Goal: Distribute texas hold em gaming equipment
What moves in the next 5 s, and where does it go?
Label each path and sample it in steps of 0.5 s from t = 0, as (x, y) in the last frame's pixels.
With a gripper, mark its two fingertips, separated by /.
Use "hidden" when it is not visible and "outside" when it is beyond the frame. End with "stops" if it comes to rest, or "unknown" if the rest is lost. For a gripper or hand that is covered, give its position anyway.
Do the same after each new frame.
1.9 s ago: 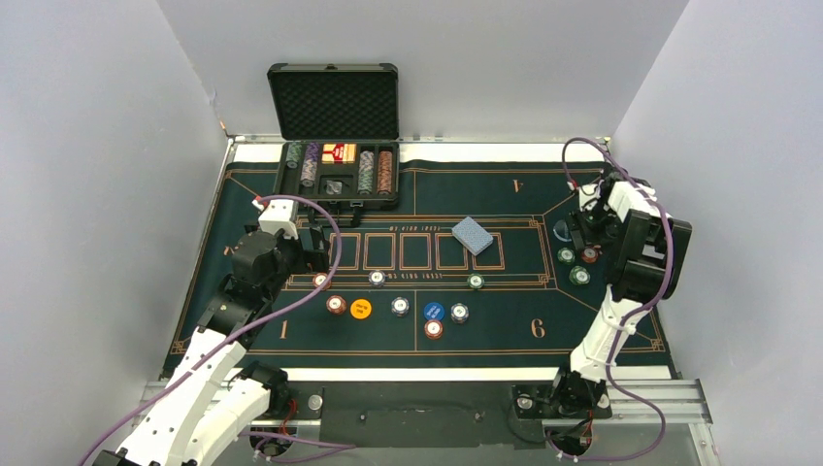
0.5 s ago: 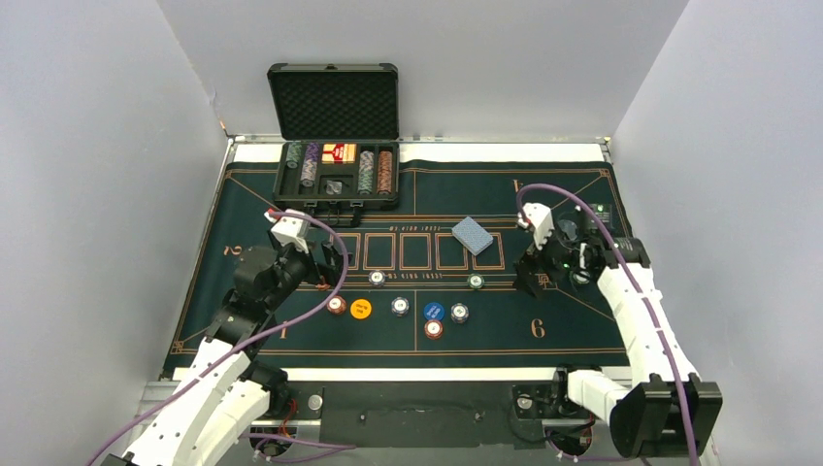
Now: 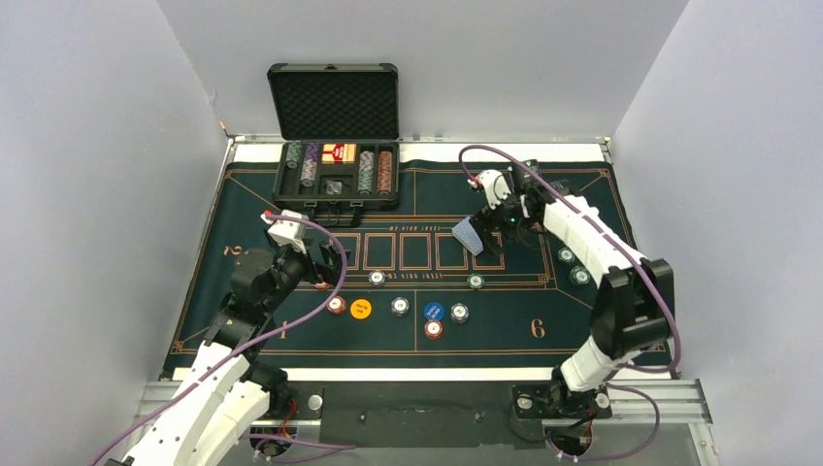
left gripper: (328, 282)/(343, 261) (328, 282)/(343, 261) (328, 282)/(343, 261) (328, 282)/(343, 260) (328, 282)/(343, 260) (328, 282)/(343, 260) (328, 282)/(343, 260) (328, 282)/(343, 260) (330, 281)/(345, 259) (345, 273)/(361, 248) (373, 258)/(389, 237)
right gripper: (495, 252)/(472, 224) (490, 252)/(467, 223) (482, 251)/(468, 222) (474, 249)/(469, 220) (468, 248)/(476, 223) (465, 247)/(481, 225) (465, 247)/(482, 227) (466, 247)/(482, 227) (469, 249)/(484, 231) (472, 251)/(486, 233) (476, 251)/(486, 232)

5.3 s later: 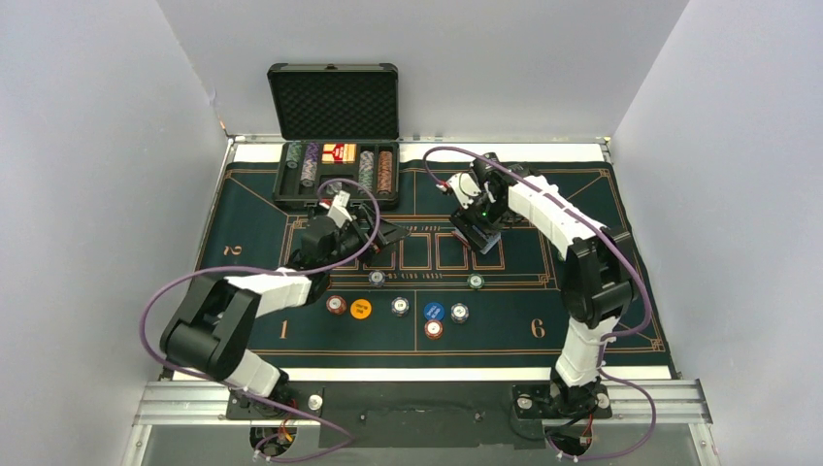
blue-backed card deck: (477, 237) (471, 239) (465, 242) (459, 245) (445, 246) (426, 237) (426, 228) (427, 222) (428, 221) (429, 222) (431, 227)
blue-backed playing card: (477, 237) (471, 239) (465, 242) (459, 245) (445, 246) (426, 237) (426, 228) (427, 222) (428, 221) (429, 222) (431, 227)
left gripper: (392, 248)/(408, 230) (408, 250)/(421, 231) (424, 253)/(432, 233) (437, 255)/(442, 236) (429, 259)/(435, 242) (413, 248)/(420, 238) (414, 238)/(420, 232) (415, 233)/(420, 227) (414, 233)/(419, 226) (412, 235)/(417, 228) (404, 243)/(408, 234)
right gripper: (478, 251)/(486, 232) (473, 254)/(479, 234) (469, 257)/(473, 236) (464, 260)/(466, 238) (462, 265)/(447, 238) (466, 266)/(468, 241) (447, 244)/(452, 233) (436, 227)/(436, 221) (434, 226)/(433, 220) (435, 230)/(435, 225) (437, 236)/(436, 231)

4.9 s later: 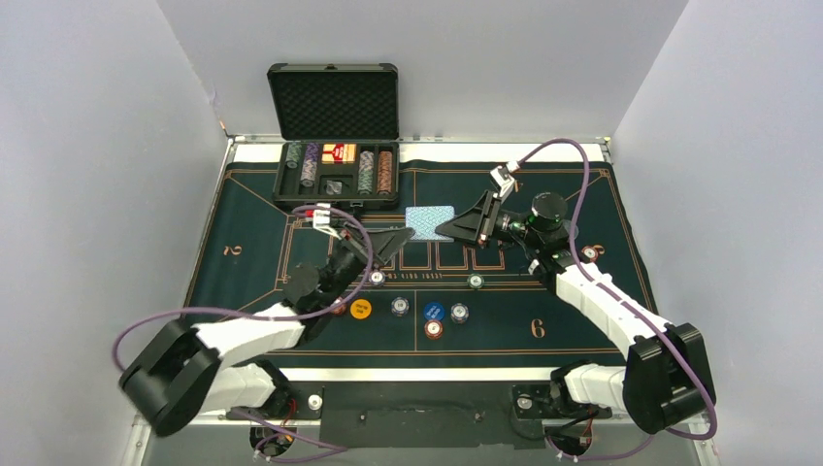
blue-backed card deck: (430, 223) (429, 252) (427, 273) (425, 275) stops
blue-backed playing card: (430, 223) (429, 252) (427, 273) (425, 275) stops
left gripper: (410, 237)/(415, 229) (403, 274)/(399, 247) (406, 302)/(394, 259) (415, 306)/(402, 260) (423, 309)/(410, 261) (433, 304)/(417, 259) (443, 299)/(423, 257) stops
right gripper: (436, 233)/(436, 228) (437, 260)/(436, 255) (437, 281)/(435, 276) (434, 283)/(433, 278) stops

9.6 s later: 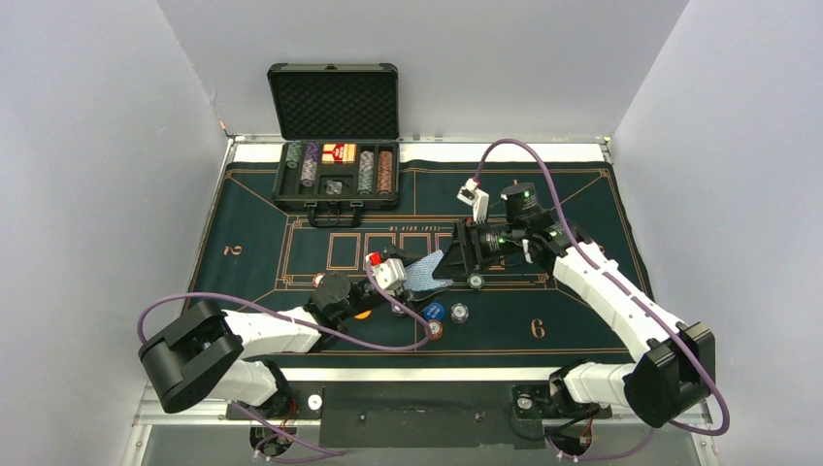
blue-backed card deck: (424, 274) (425, 274) (426, 273) (424, 273) (421, 273) (415, 272) (399, 271) (390, 270) (386, 270) (383, 272) (381, 275)
blue-backed playing card: (426, 272) (427, 270) (428, 269) (430, 266) (433, 262) (443, 253) (467, 230) (482, 249) (499, 297) (502, 312) (500, 313)
blue-backed playing card: hidden hidden hidden hidden (419, 273) (415, 272) (399, 269) (390, 270) (386, 270) (383, 272) (381, 275)
left gripper: (442, 290)/(423, 257) (442, 289)/(423, 257) (442, 288)/(423, 256) (440, 288)/(420, 256) (436, 288)/(415, 256) (430, 288)/(408, 256) (415, 286)/(391, 254) (407, 286)/(382, 255) (403, 286)/(379, 255) (399, 288)/(375, 257) (398, 290)/(373, 258)
right gripper: (433, 279)/(432, 273) (432, 278)/(431, 272) (431, 277)/(430, 272) (435, 273)/(434, 268) (442, 267)/(441, 261) (452, 257)/(451, 252) (477, 235)/(475, 229) (490, 253)/(489, 248) (506, 297)/(504, 293) (508, 307)/(506, 304) (509, 307)/(505, 303)

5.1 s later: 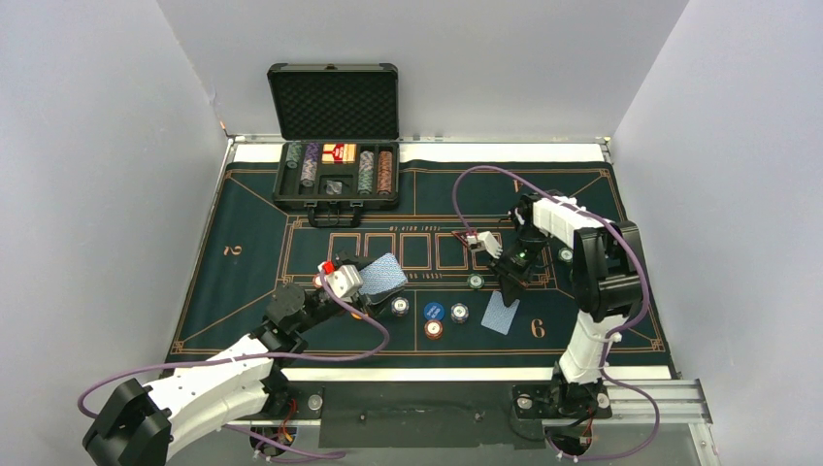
blue-backed card deck: (381, 275) (381, 275) (386, 279) (391, 283) (402, 282) (404, 281) (401, 279) (398, 278) (397, 278) (391, 276) (384, 274)
blue-backed playing card: (381, 275) (381, 275) (386, 279) (391, 282) (402, 282) (404, 279) (403, 277) (407, 268) (412, 265) (427, 242) (442, 218)
left gripper: (397, 291)/(373, 259) (397, 291)/(373, 259) (403, 295)/(380, 263) (409, 299)/(387, 266) (419, 297)/(398, 266) (419, 296)/(399, 265) (416, 295)/(395, 264) (413, 294)/(391, 263) (413, 293)/(391, 263) (407, 292)/(384, 261) (401, 289)/(377, 259)
right gripper: (509, 306)/(505, 303) (507, 304)/(502, 292) (488, 285)/(502, 280) (470, 266)/(503, 267) (420, 266)/(432, 255) (398, 285)/(397, 276) (396, 285)/(395, 279) (407, 274)/(406, 268) (414, 270)/(412, 265) (431, 247)/(429, 241) (448, 221)/(447, 216)

